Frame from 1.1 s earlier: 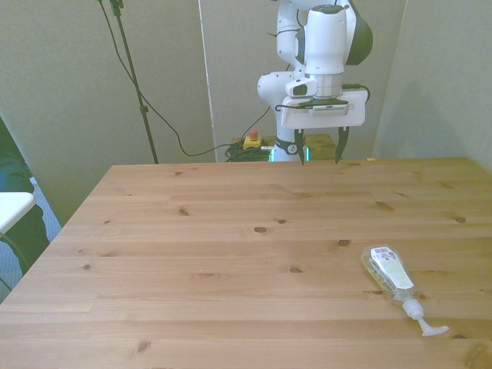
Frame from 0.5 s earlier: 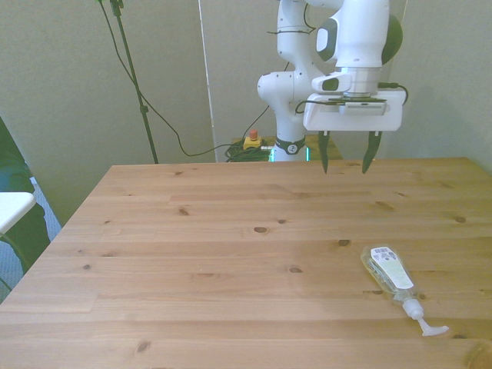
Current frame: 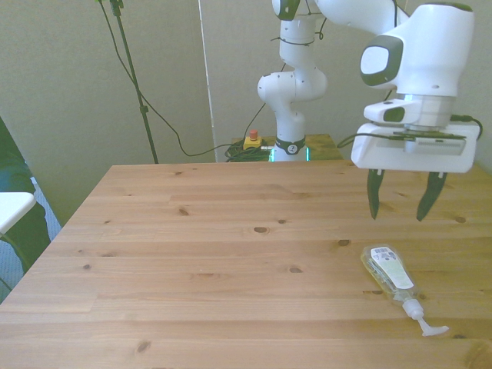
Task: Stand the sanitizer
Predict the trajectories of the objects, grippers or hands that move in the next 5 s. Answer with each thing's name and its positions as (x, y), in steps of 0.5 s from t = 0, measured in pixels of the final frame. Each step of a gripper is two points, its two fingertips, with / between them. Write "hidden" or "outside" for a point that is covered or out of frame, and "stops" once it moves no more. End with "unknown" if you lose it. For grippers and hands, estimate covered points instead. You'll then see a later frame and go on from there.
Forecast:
clear sanitizer pump bottle: (397, 284) (397, 284) (397, 284) (397, 284) (396, 284) (391, 284) (391, 273) (385, 242) (344, 218) (325, 212) (313, 212)
white gripper with black fingers: (374, 219)/(420, 221) (400, 282)/(450, 286) (397, 310)/(451, 317) (383, 318)/(435, 325) (385, 312)/(423, 316) (387, 311)/(408, 314) (389, 297)/(410, 301) (379, 251)/(403, 256) (334, 212)/(354, 218) (315, 201)/(332, 208) (303, 197)/(319, 204)

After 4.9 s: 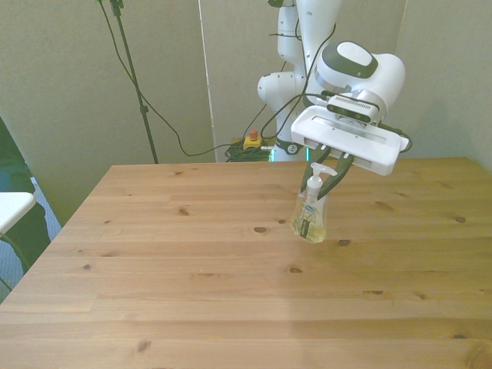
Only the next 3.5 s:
clear sanitizer pump bottle: (311, 208) (318, 227) (311, 260) (307, 270) (304, 275) stops
white gripper with black fingers: (301, 193)/(317, 200) (307, 211)/(325, 219) (297, 244)/(316, 253) (293, 256)/(312, 266) (291, 259)/(314, 271) (288, 255)/(319, 273) (295, 238)/(341, 259) (317, 228)/(367, 242)

